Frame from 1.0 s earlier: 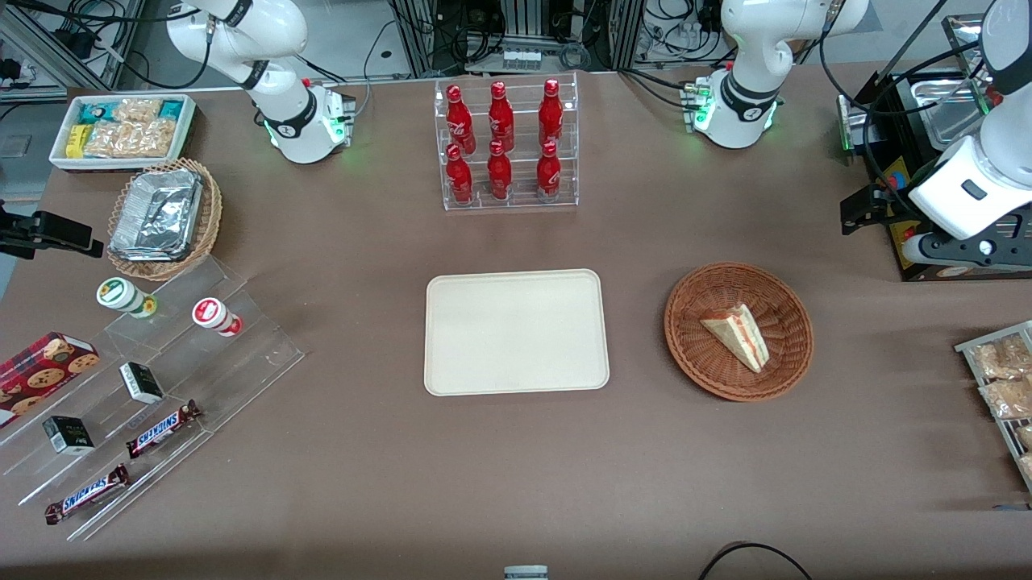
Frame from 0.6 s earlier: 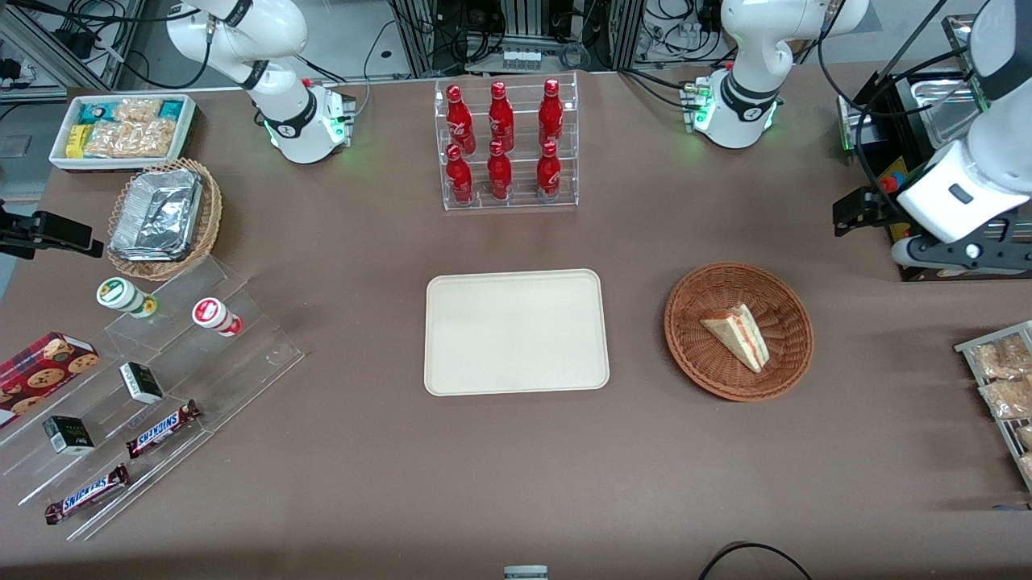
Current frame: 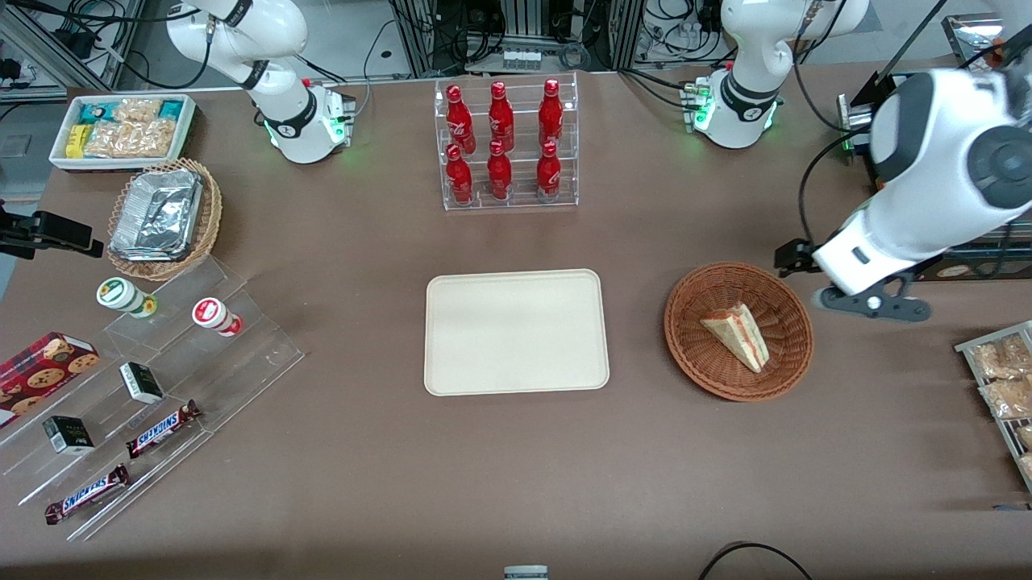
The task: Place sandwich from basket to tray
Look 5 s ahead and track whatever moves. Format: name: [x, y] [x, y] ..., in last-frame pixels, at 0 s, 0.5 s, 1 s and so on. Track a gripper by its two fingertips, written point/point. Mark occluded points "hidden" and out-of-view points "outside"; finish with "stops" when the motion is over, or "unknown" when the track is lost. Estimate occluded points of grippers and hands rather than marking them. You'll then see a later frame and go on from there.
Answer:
triangular sandwich: [737, 335] [737, 335] [737, 335] [737, 335] [737, 335] [737, 335] [737, 335] [726, 334] [715, 334] [665, 337] [592, 343]
gripper: [784, 273]/[842, 281] [732, 301]/[783, 306] [703, 315]/[748, 305] [716, 324]/[749, 297] [736, 327]/[765, 296] [727, 336]/[754, 306] [721, 341]/[744, 313] [725, 330]/[735, 319] [722, 321]/[729, 316] [658, 317]/[666, 314] [591, 325]/[599, 324]

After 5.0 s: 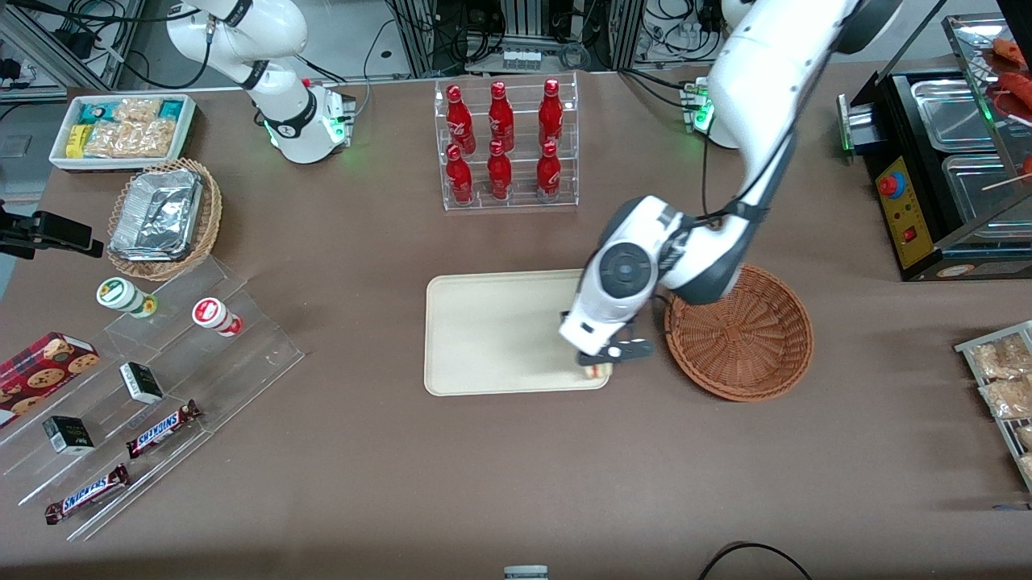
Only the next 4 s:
triangular sandwich: [592, 343] [543, 331] [522, 326] stops
gripper: [591, 325]/[599, 324] [537, 312]/[546, 311] [515, 306]/[524, 305] [512, 311]/[521, 309] [504, 316]/[526, 312] [488, 311]/[535, 301] [539, 306]/[592, 301] [652, 320]/[709, 318] [740, 310]/[799, 316]

